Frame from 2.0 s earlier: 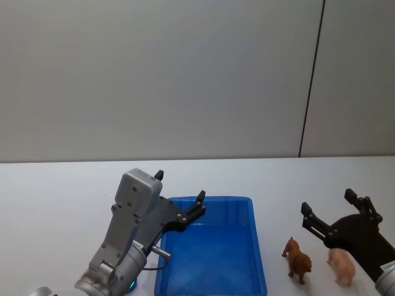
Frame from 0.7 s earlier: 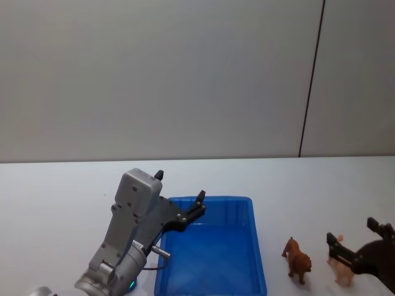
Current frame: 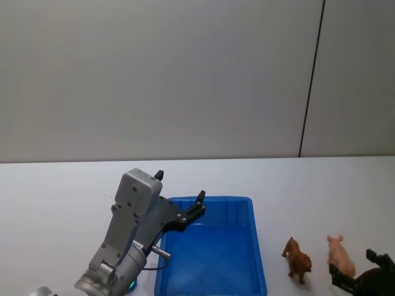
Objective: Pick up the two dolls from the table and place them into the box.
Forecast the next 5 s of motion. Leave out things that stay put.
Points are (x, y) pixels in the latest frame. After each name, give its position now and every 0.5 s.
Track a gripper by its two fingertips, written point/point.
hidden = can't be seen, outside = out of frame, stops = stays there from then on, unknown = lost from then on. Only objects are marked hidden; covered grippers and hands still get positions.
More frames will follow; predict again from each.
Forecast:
pink toy pig: (341, 260) (341, 260) (331, 244) (315, 218) (299, 192) (231, 240) (195, 267) (189, 272) stops
right gripper: (331, 266)/(368, 251) (329, 268)/(358, 262) (319, 254)/(346, 251) (305, 230)/(331, 227) (291, 205)/(317, 203) (241, 216)/(263, 204) (224, 221)/(250, 199) (247, 222)/(278, 197) (271, 238)/(304, 216) (282, 256)/(311, 238) (288, 260)/(309, 249)

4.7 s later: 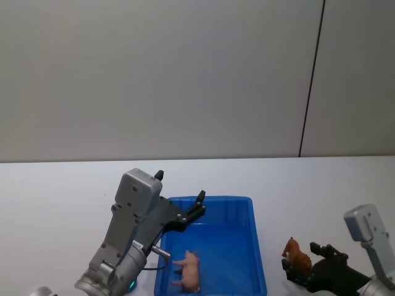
brown toy lion: (297, 260) (298, 258) (296, 232) (262, 204) (221, 280) stops
left gripper: (161, 171)/(203, 192) (161, 171)/(203, 192) (161, 171)/(203, 192) (161, 171)/(203, 192) (161, 171)/(203, 192) (161, 172)/(203, 192) (159, 172)/(201, 193) (138, 184)/(179, 205) (104, 213)/(146, 230) (93, 240)/(136, 253) (99, 256)/(139, 269)
right gripper: (284, 261)/(312, 245) (291, 260)/(308, 251) (288, 240)/(305, 229) (257, 218)/(273, 200) (219, 225)/(244, 203) (235, 226)/(266, 199) (269, 225)/(301, 200) (282, 226)/(316, 201) (286, 226)/(320, 201) stops

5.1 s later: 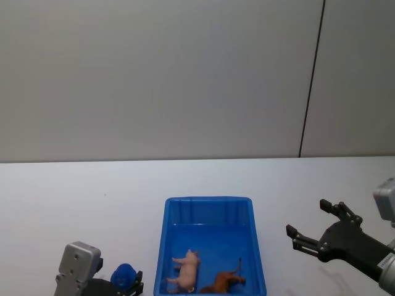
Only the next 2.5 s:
round blue toy: (124, 279) (124, 274) (125, 266) (144, 224) (186, 247) (188, 244)
left gripper: (101, 259)/(140, 272) (110, 258)/(141, 269) (118, 253)/(139, 261) (138, 212)/(157, 221) (181, 187)/(214, 210) (196, 182)/(232, 208)

